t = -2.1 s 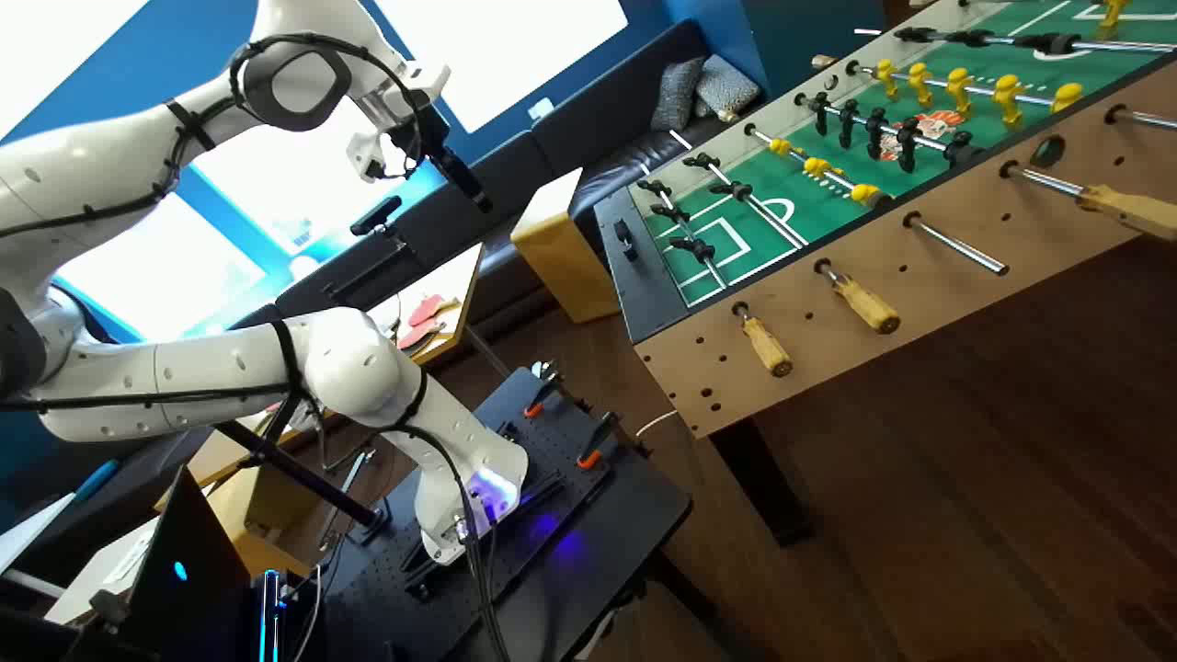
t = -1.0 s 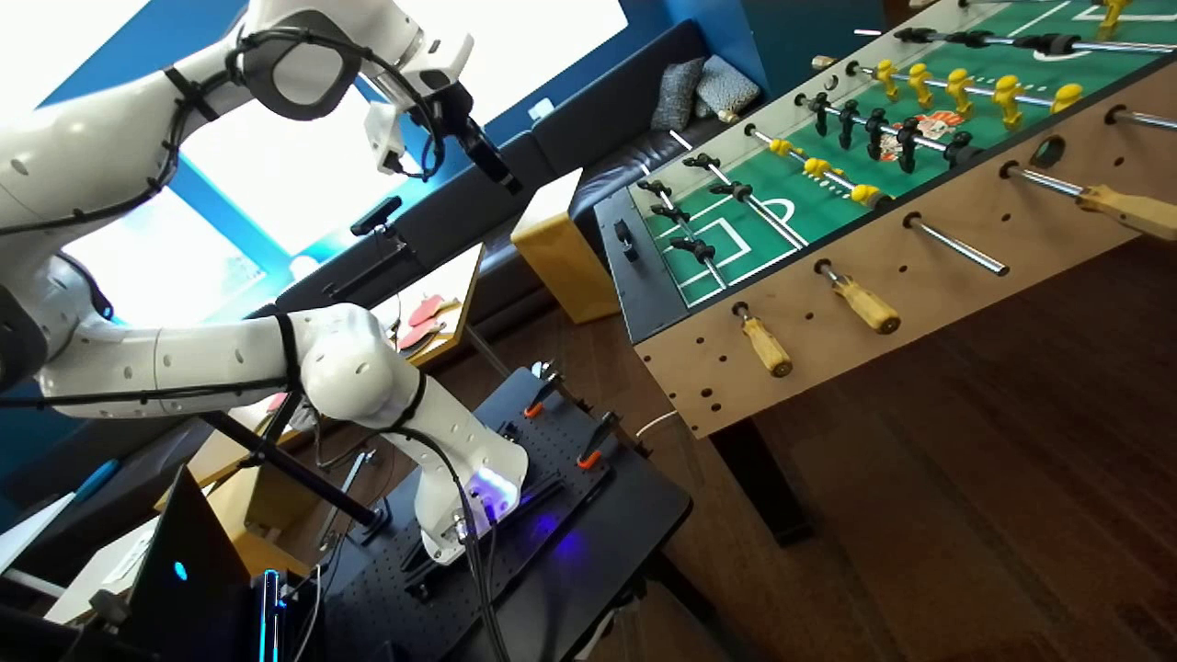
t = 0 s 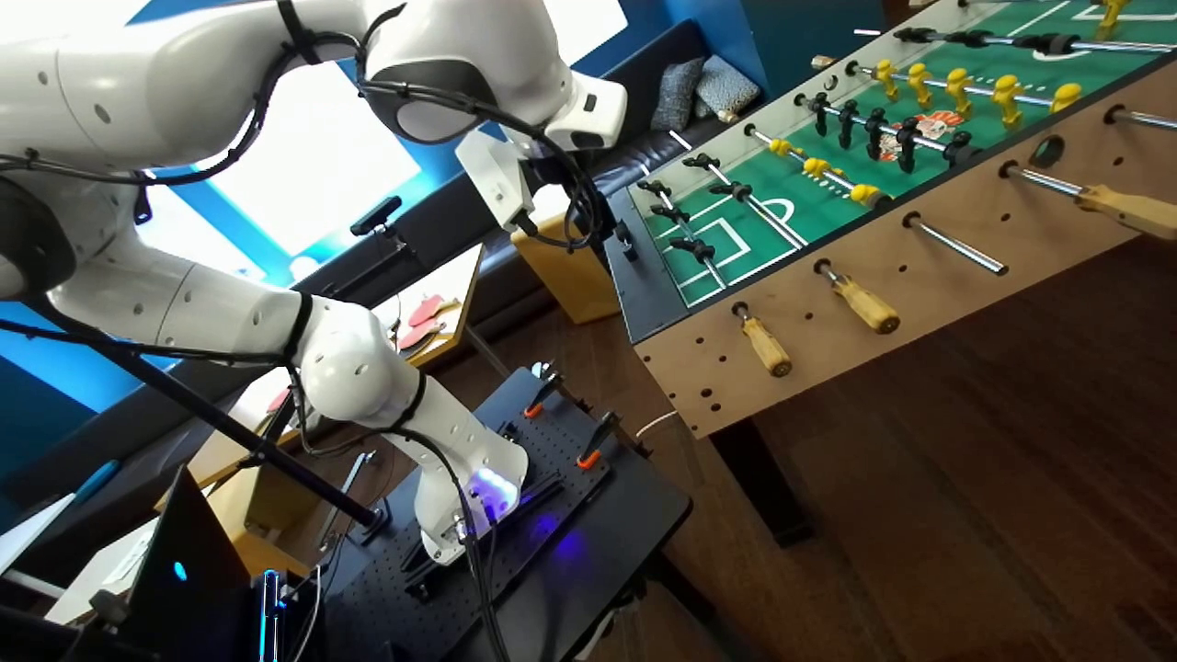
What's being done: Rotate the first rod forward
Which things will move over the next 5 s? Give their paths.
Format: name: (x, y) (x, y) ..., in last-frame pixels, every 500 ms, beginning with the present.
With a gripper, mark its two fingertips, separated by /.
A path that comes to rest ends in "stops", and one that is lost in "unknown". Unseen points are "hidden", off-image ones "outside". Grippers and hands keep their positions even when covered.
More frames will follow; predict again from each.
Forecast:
gripper: (608, 233)/(577, 195) (605, 240)/(574, 188) (654, 282)/(626, 224) (675, 300)/(649, 243) (718, 311)/(686, 257) (765, 362)/(737, 308) (787, 384)/(759, 329) (780, 396)/(756, 343) (781, 404)/(762, 355) (777, 395)/(760, 350) (776, 394)/(760, 350)

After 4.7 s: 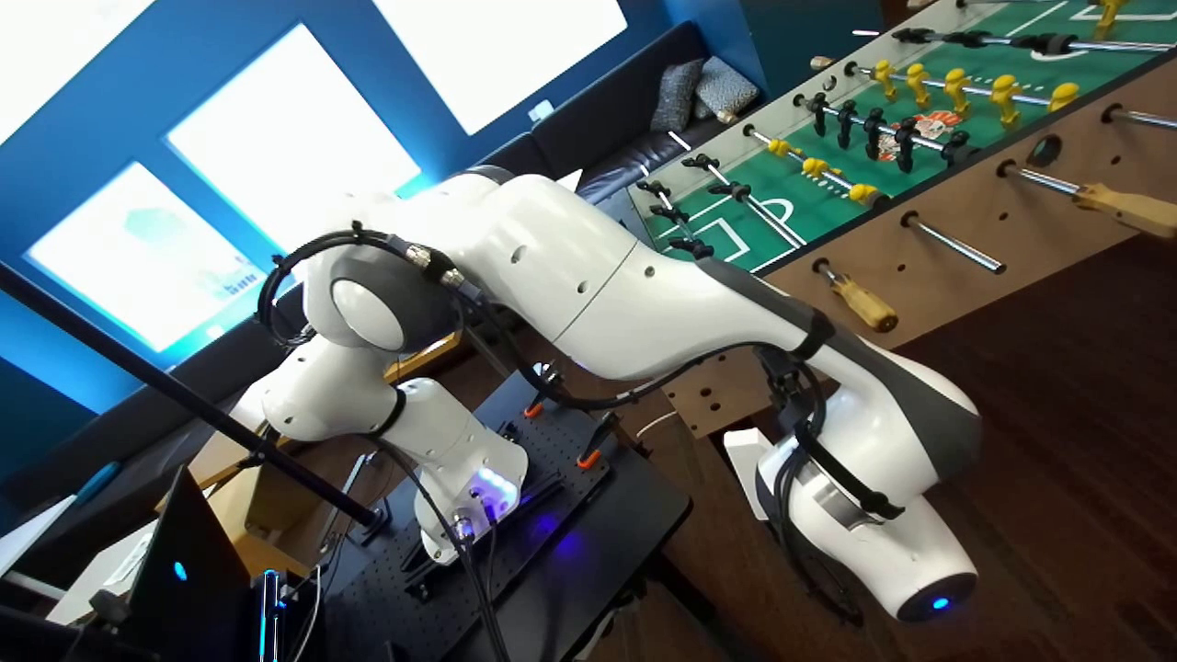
gripper: (777, 395)/(760, 350) (776, 391)/(761, 348) (779, 381)/(765, 340) (779, 377)/(765, 337) (775, 370)/(763, 335) (771, 364)/(766, 347) (768, 364)/(767, 346) stops

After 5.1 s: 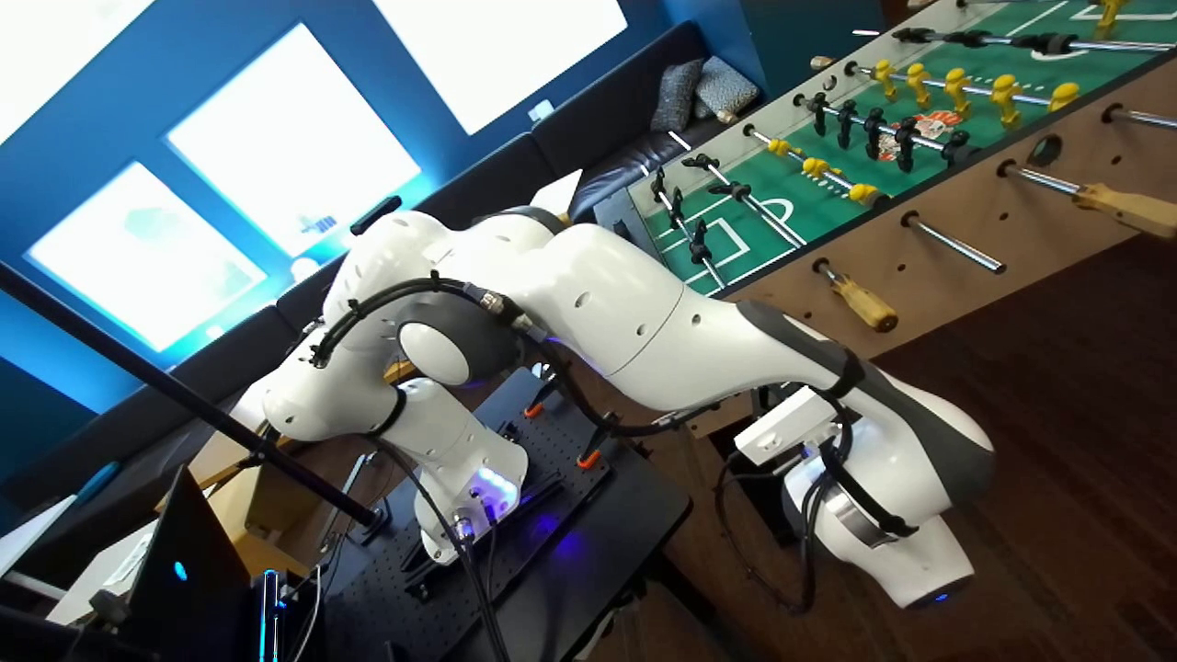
gripper: (759, 361)/(779, 346) (759, 361)/(780, 346) (759, 358)/(783, 349) (760, 356)/(784, 354) (760, 356)/(783, 354) (763, 353)/(783, 358) (766, 350)/(780, 362) (770, 347)/(774, 364) (771, 346)/(772, 365) (775, 346)/(767, 365) (752, 342)/(731, 370)

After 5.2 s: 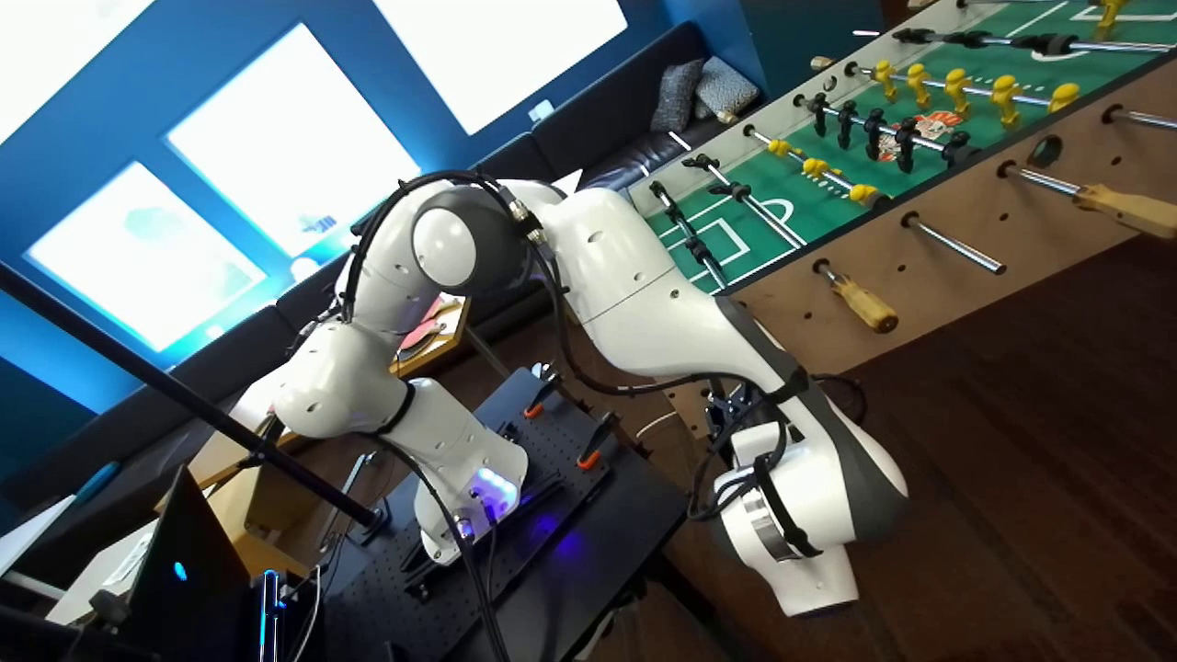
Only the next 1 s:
gripper: (744, 344)/(716, 377) (746, 324)/(717, 365) (701, 304)/(673, 356)

